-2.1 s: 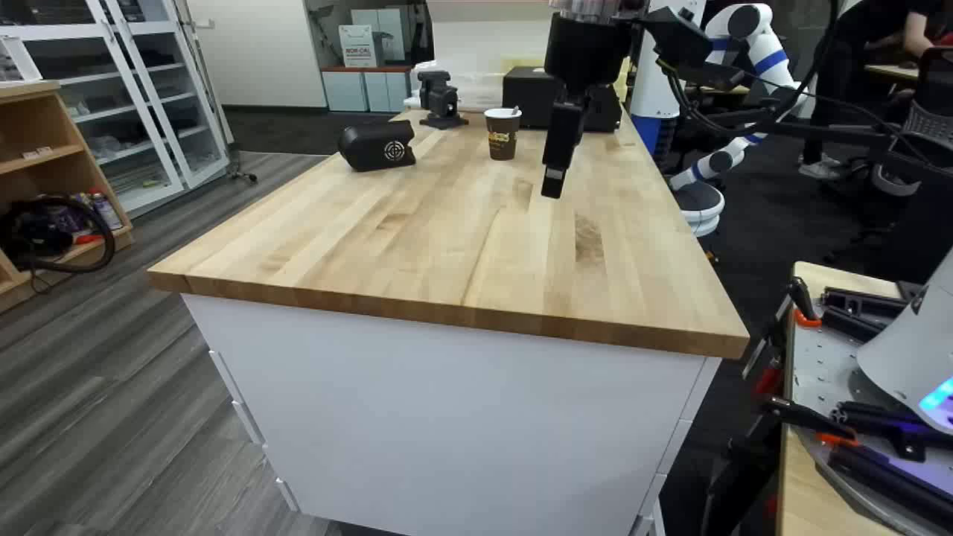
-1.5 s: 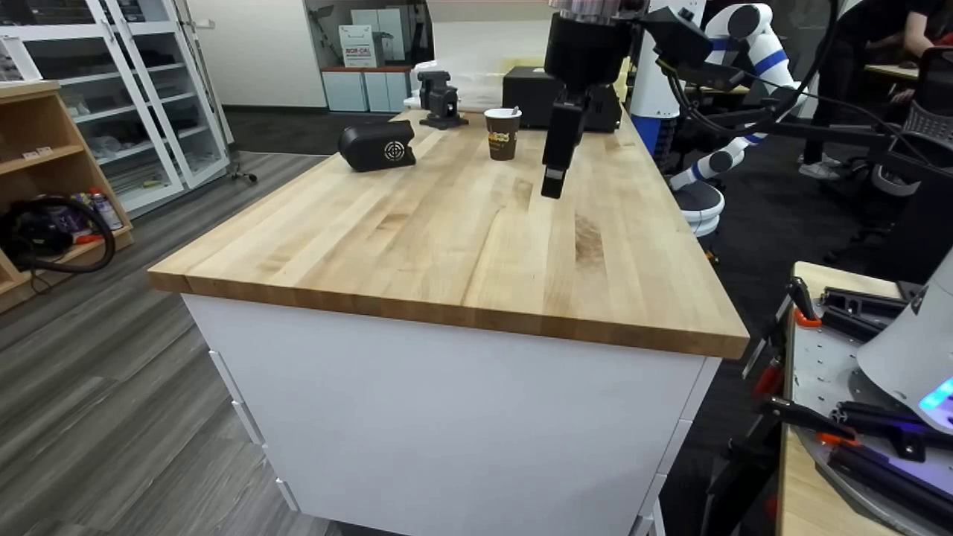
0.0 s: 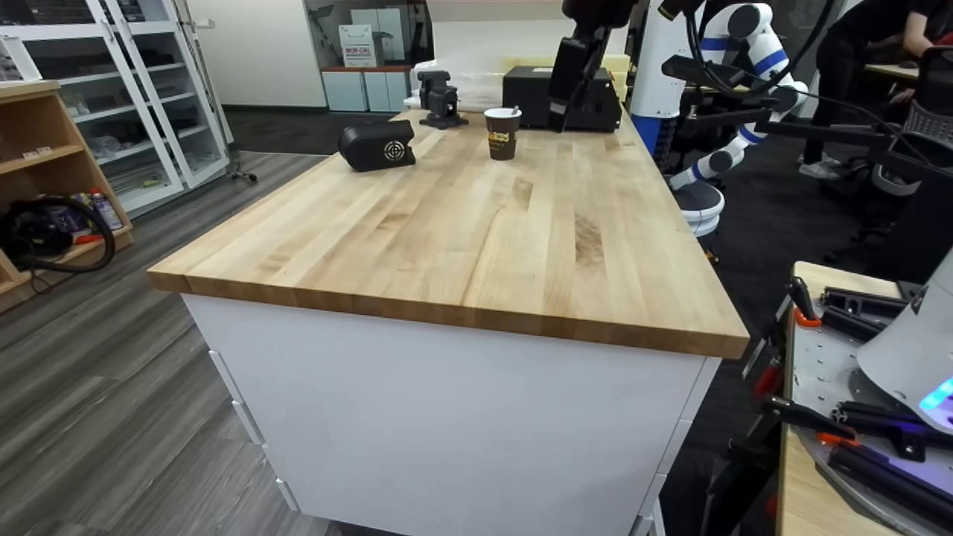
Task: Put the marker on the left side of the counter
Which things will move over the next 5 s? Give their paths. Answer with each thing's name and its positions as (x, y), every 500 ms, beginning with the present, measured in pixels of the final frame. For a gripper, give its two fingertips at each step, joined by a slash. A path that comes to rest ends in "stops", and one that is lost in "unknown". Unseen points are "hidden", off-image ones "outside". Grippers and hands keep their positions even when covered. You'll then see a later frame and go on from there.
gripper: (572, 106)/(554, 128) (602, 39)/(577, 54) (617, 2)/(586, 10) (621, 15)/(591, 20) (612, 37)/(584, 39) (583, 37)/(559, 43) (569, 25)/(545, 30) (548, 40)/(525, 43) (535, 71)/(511, 75) (538, 90)/(514, 95) (531, 88)/(508, 94)

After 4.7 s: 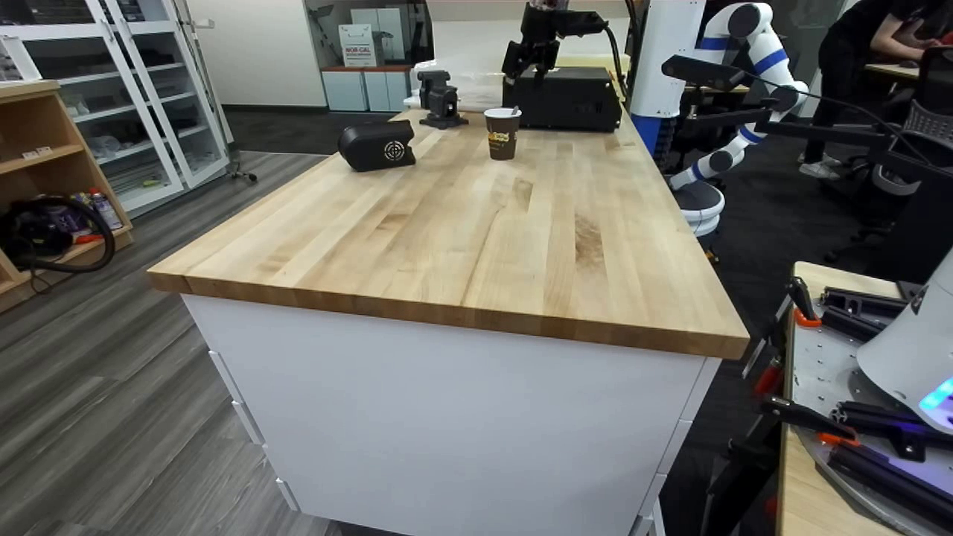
grey marker with black cap: (505, 130) (505, 130) (505, 130) (505, 130) (505, 130) (504, 126) (502, 121) (500, 112) (496, 97) (487, 78) (479, 51)
gripper: (535, 89)/(512, 95) (530, 91)/(506, 97) (528, 101)/(508, 107) (524, 107)/(510, 111) (517, 111)/(514, 112) (518, 108)/(515, 108) (516, 100)/(513, 101) (514, 91)/(511, 92) (509, 79)/(505, 79) (507, 61)/(504, 62) (499, 33)/(496, 33)

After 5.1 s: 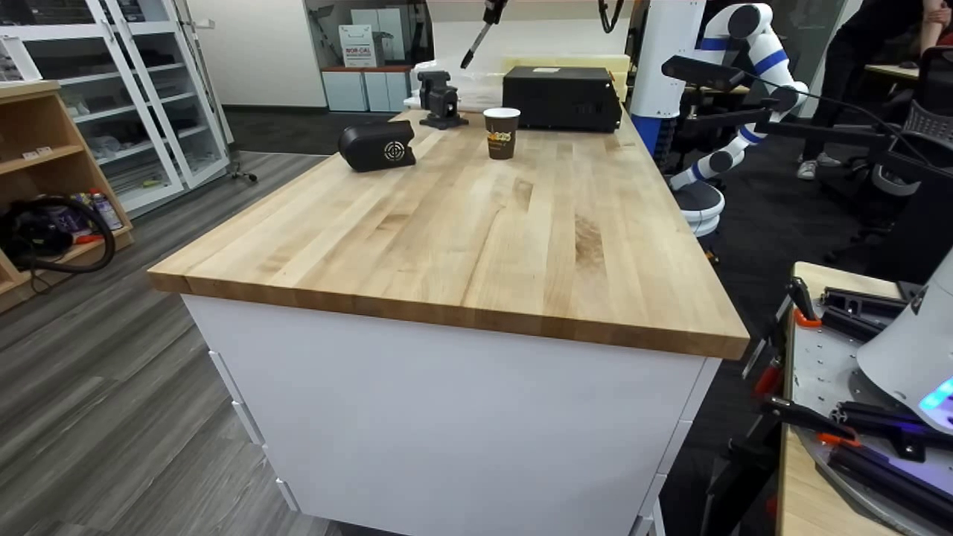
grey marker with black cap: (476, 43) (479, 58) (481, 74) (507, 108) (560, 157) (606, 163) (616, 162) (615, 200) (622, 267) (622, 275) (622, 275)
gripper: (493, 21)/(490, 22) outside (491, 36)/(486, 36) (526, 83)/(522, 84) (597, 135)/(595, 137) (643, 133)/(640, 135) (650, 129)/(647, 131) (641, 138)/(636, 141) (642, 136)/(625, 146) (629, 109)/(603, 123) (644, 80)/(616, 93)

